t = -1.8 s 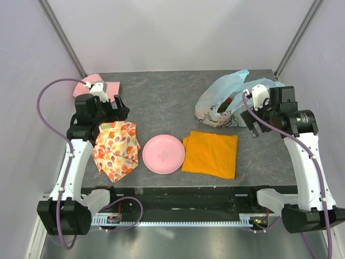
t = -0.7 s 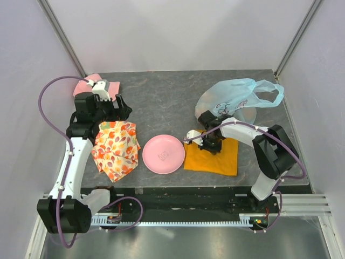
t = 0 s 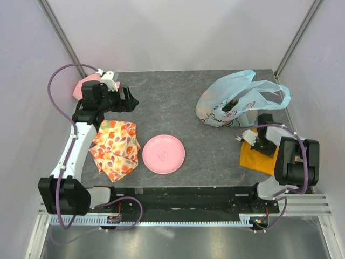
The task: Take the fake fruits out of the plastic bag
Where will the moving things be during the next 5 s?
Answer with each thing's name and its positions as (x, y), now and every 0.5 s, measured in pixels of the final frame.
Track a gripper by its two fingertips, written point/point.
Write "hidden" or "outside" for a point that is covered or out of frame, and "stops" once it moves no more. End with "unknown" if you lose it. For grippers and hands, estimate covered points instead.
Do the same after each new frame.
light blue plastic bag: (234, 100) (232, 101) (230, 101) (230, 100) (221, 106) (208, 115) (208, 116) (209, 117) (207, 114) (199, 92) (196, 91)
toy pineapple: (229, 108) (228, 108) (227, 108) (227, 107) (225, 110) (222, 116) (222, 117) (223, 118) (222, 115) hidden hidden
red fake fruit: hidden hidden (229, 101) (226, 101) (225, 101) hidden hidden (199, 115) hidden hidden (187, 90)
robot's left gripper: (123, 101)/(138, 102) (164, 77)/(176, 84) (208, 75)/(221, 83) (205, 74)/(220, 82) (164, 76)/(182, 88) (163, 81)/(181, 91) (177, 76)/(194, 84) (169, 79)/(185, 86) (171, 91)/(177, 93) (168, 52)/(168, 52) (167, 65)/(167, 65)
robot's right gripper: (271, 157)/(271, 157) (256, 105)/(267, 96) (245, 98)/(257, 94) (228, 69)/(234, 70) (186, 64)/(186, 64) (180, 76)/(188, 73) (213, 70)/(222, 67) (239, 104)/(255, 90) (245, 126)/(251, 120) (233, 72)/(233, 72) (233, 70)/(233, 70)

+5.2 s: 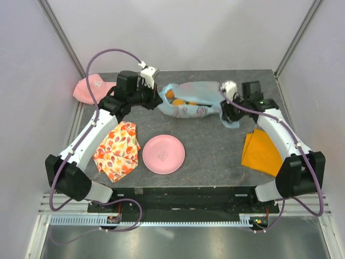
light blue plastic bag: (197, 101) (198, 106) (199, 109) (199, 109) (197, 108) (196, 109) (196, 110) (195, 109) (194, 108) stops
round yellow-orange fruit: (179, 105) (180, 109) (181, 111) (181, 111) (180, 111) (180, 111) (179, 110) (178, 110) (179, 111) (179, 111) (172, 124)
toy pineapple: hidden (201, 112) (201, 112) (201, 112) (202, 110) (201, 110) (197, 110) stops
red fake fruit: (187, 90) (188, 90) (188, 91) (187, 93) (183, 99) hidden hidden hidden hidden hidden hidden
robot's left gripper: (162, 101)/(162, 101) (158, 108)/(167, 113) (162, 103)/(174, 108) (170, 107)/(170, 107) (169, 109)/(169, 109) (170, 112)/(170, 112) (170, 114)/(170, 114) (169, 114)/(169, 114) (169, 121)/(169, 121) (168, 120)/(168, 120) (165, 112)/(165, 112)
robot's right gripper: (222, 118)/(227, 114) (221, 99)/(230, 89) (201, 118)/(204, 114) (194, 123)/(195, 121) (194, 104)/(200, 99) (196, 113)/(203, 107) (183, 108)/(192, 101) (177, 110)/(189, 103) (172, 112)/(184, 106) (177, 110)/(183, 107) (180, 112)/(186, 105)

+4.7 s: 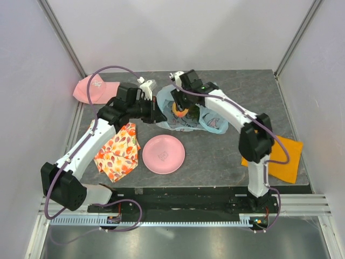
light blue plastic bag: (192, 109) (193, 106) (193, 104) (192, 103) (190, 106) (189, 107) (185, 105) (188, 107) (194, 113) (194, 112) (192, 108)
round yellow-orange fruit: (181, 109) (168, 132) (155, 154) (151, 154) stops
robot's left gripper: (166, 118)/(166, 118) (164, 106)/(164, 106) (159, 99)/(159, 99) (158, 99)/(158, 99) (156, 105)/(156, 105) (156, 108)/(156, 108) (157, 110)/(157, 110) (157, 117)/(157, 117) (158, 123)/(158, 123) (159, 118)/(159, 118) (160, 116)/(160, 116)
robot's right gripper: (178, 108)/(185, 104) (175, 134)/(178, 126) (156, 156)/(158, 148) (149, 155)/(154, 143) (179, 121)/(182, 115) (180, 117)/(181, 115) (187, 110)/(195, 103) (200, 121)/(208, 113) (196, 116)/(200, 110) (179, 123)/(181, 118) (186, 119)/(192, 112)

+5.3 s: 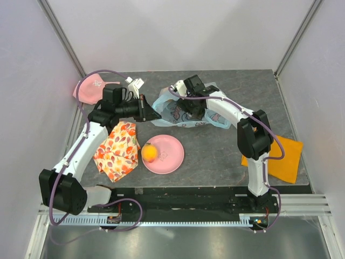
light blue plastic bag: (191, 106) (192, 103) (192, 103) (193, 105) (193, 106) (192, 105) (192, 103) (193, 105) (196, 103) (192, 113) (193, 122)
toy pineapple: hidden hidden (198, 106) (198, 108) (198, 108) (198, 105) (198, 105) (198, 105) (193, 94) (178, 106) (168, 106)
robot's left gripper: (161, 116)/(161, 116) (161, 116)/(161, 116) (162, 115)/(162, 115) (162, 114)/(162, 114) (164, 111)/(164, 111) (164, 112)/(164, 112) (164, 112)/(164, 112) (165, 111)/(165, 111) (166, 103)/(166, 103) (165, 96)/(165, 96) (165, 96)/(165, 96)
robot's right gripper: (189, 114)/(196, 106) (195, 110)/(200, 103) (201, 106)/(201, 106) (198, 86)/(198, 86) (190, 115)/(191, 113) (190, 111)/(197, 101) (196, 107)/(202, 98) (200, 105)/(200, 105) (197, 88)/(197, 88) (186, 101)/(186, 101) (179, 105)/(179, 105)

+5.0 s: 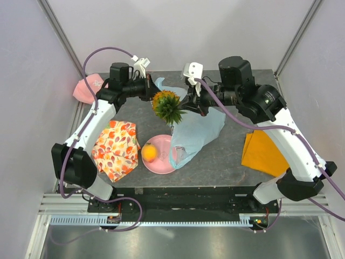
toy pineapple: (167, 106) (156, 127) (150, 138) (153, 131) (157, 128) (155, 130) (157, 135) (157, 137) (154, 137) stops
robot's left gripper: (165, 95)/(165, 95) (165, 92)/(165, 92) (165, 91)/(165, 91) (165, 91)/(165, 91) (166, 91)/(166, 91) (163, 94)/(163, 94) (165, 91)/(165, 91) (165, 89)/(165, 89) (165, 89)/(165, 89) (165, 90)/(165, 90) (165, 86)/(165, 86)
robot's right gripper: (178, 106)/(178, 106) (159, 127)/(159, 127) (159, 130)/(159, 130) (160, 128)/(160, 128) (162, 121)/(162, 121) (159, 125)/(159, 125) (160, 128)/(160, 128) (161, 133)/(161, 133) (158, 133)/(158, 133) (157, 133)/(160, 126) (173, 133)/(176, 126)

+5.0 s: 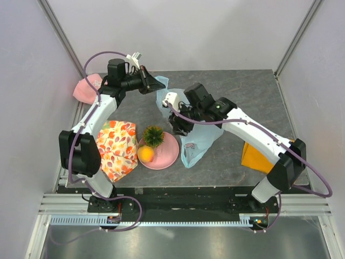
light blue plastic bag: (194, 122) (197, 113) (198, 120) (201, 120) (202, 120) (203, 120) (203, 122) (202, 124) (199, 126) (195, 112) (200, 114)
robot's left gripper: (165, 86)/(165, 86) (164, 92)/(164, 92) (162, 110)/(162, 110) (164, 100)/(164, 100) (165, 98)/(165, 98) (165, 98)/(165, 98) (164, 105)/(164, 105) (163, 105)/(163, 105) (163, 106)/(163, 106) (164, 105)/(164, 105) (165, 98)/(165, 98)
robot's right gripper: (173, 133)/(176, 126) (212, 116)/(216, 112) (208, 119)/(213, 112) (193, 117)/(194, 108) (185, 120)/(185, 113) (180, 120)/(181, 114) (178, 121)/(180, 116) (173, 122)/(174, 117) (178, 114)/(179, 110) (196, 79)/(200, 75) (190, 77)/(195, 70)

